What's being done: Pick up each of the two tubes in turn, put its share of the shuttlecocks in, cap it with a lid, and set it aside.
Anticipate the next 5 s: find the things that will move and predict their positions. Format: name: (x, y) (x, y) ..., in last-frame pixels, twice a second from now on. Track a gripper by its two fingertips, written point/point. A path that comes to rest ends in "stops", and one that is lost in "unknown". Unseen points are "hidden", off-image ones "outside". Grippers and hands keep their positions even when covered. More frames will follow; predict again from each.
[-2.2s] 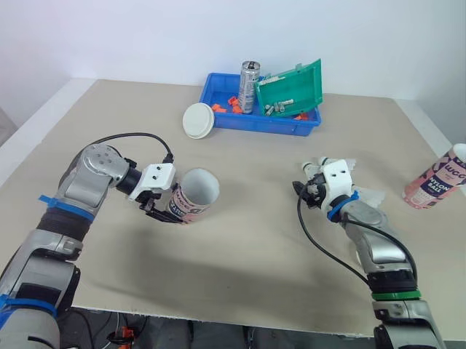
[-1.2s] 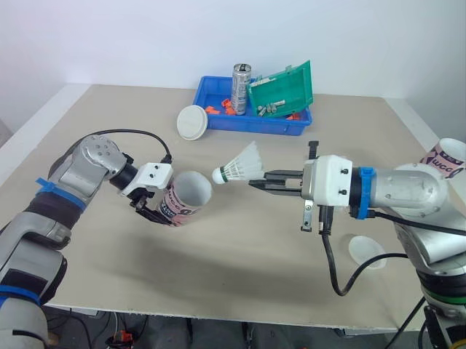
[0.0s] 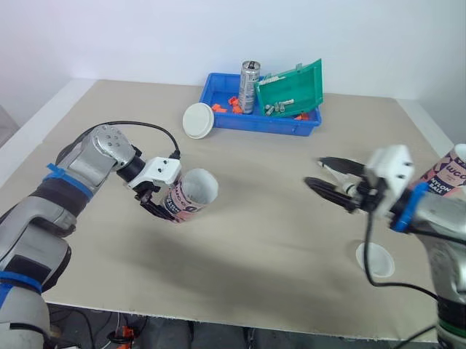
white shuttlecock: (365, 196) (365, 196) (365, 195) (364, 190) (274, 171) (213, 182) (198, 189) (197, 190) (197, 190) (197, 190) hidden
white shuttlecock: (338, 167) (338, 167) (338, 167) (338, 167) hidden hidden hidden hidden hidden (339, 165) (287, 174)
right gripper: (304, 180)/(318, 160) (337, 193)/(354, 179) (353, 203)/(368, 196) (351, 195)/(357, 193) (269, 186)/(274, 182) (219, 198)/(218, 182) (259, 187)/(266, 157) (288, 180)/(296, 156) (308, 175)/(315, 161) (329, 169)/(334, 167) (286, 187)/(284, 169)

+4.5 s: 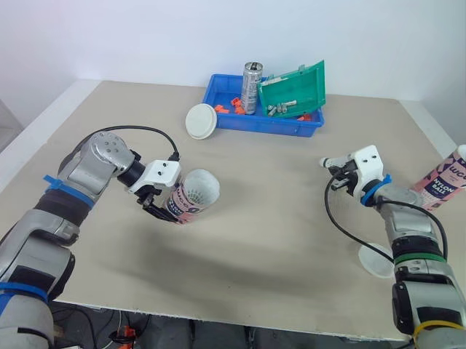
pink shuttlecock tube: (192, 196) (193, 196) (193, 196) (194, 196) (194, 195) (191, 195) (200, 194) (220, 193) (239, 204) (250, 213) (252, 213)
white shuttlecock: (339, 165) (287, 174) (234, 182) (202, 188) (201, 188) hidden hidden (227, 173) (240, 189) (251, 201) (254, 200)
left gripper: (178, 221)/(191, 195) (179, 221)/(191, 195) (180, 220)/(192, 194) (181, 220)/(192, 194) (181, 219)/(193, 193) (179, 218)/(190, 193) (195, 221)/(201, 193) (225, 225)/(223, 194) (243, 236)/(241, 206) (249, 243)/(249, 214) (251, 242)/(251, 214)
right gripper: (329, 169)/(334, 167) (286, 187)/(284, 169) (242, 204)/(235, 172) (217, 198)/(209, 166) (203, 188)/(200, 177) (188, 195)/(185, 192) (223, 203)/(219, 193) (289, 213)/(283, 189) (343, 231)/(337, 204) (366, 247)/(363, 223) (364, 247)/(363, 235)

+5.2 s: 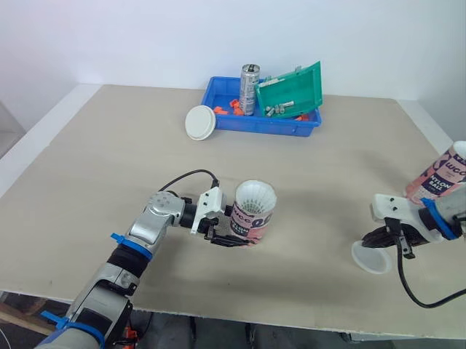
translucent white lid: (371, 257) (309, 198) (262, 193) (263, 192) (265, 191) (266, 190) (260, 193) (257, 193) (256, 193) (254, 192) (248, 190)
left gripper: (251, 242)/(253, 214) (253, 241)/(256, 214) (253, 241)/(257, 213) (252, 241)/(257, 213) (251, 241)/(256, 213) (250, 241)/(256, 212) (248, 240)/(253, 211) (247, 239)/(252, 211) (247, 238)/(250, 209) (245, 237)/(249, 209) (242, 236)/(245, 208)
right gripper: (362, 244)/(362, 240) (301, 182)/(301, 176) (248, 182)/(246, 177) (250, 180)/(248, 175) (253, 179)/(250, 174) (255, 177)/(252, 173) (250, 189)/(239, 174) (250, 192)/(231, 166) (250, 183)/(248, 179) (246, 198)/(243, 195) (241, 197)/(238, 193)

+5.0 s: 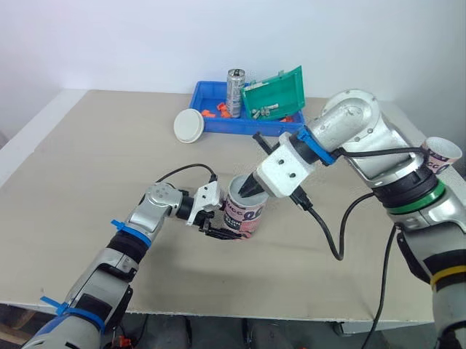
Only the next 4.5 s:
pink shuttlecock tube: (245, 207) (246, 205) (246, 204) (246, 204) (241, 202) (247, 190) (287, 176) (350, 174) (399, 171) (394, 169)
translucent white lid: (248, 190) (248, 188) (248, 186) (248, 187) (243, 183) (251, 171) (295, 156) (366, 153) (421, 150) (415, 147)
left gripper: (242, 236)/(245, 208) (242, 236)/(244, 207) (227, 239)/(233, 206) (201, 229)/(202, 196) (200, 222)/(197, 185) (209, 214)/(204, 177) (231, 201)/(225, 167) (255, 187)/(244, 156) (266, 177)/(252, 149) (231, 184)/(217, 159)
right gripper: (241, 197)/(238, 193) (270, 181)/(269, 169) (277, 216)/(280, 180) (258, 233)/(265, 200) (235, 228)/(244, 196) (236, 215)/(246, 188) (268, 197)/(282, 180) (321, 192)/(342, 179) (362, 192)/(388, 181) (355, 210)/(378, 198)

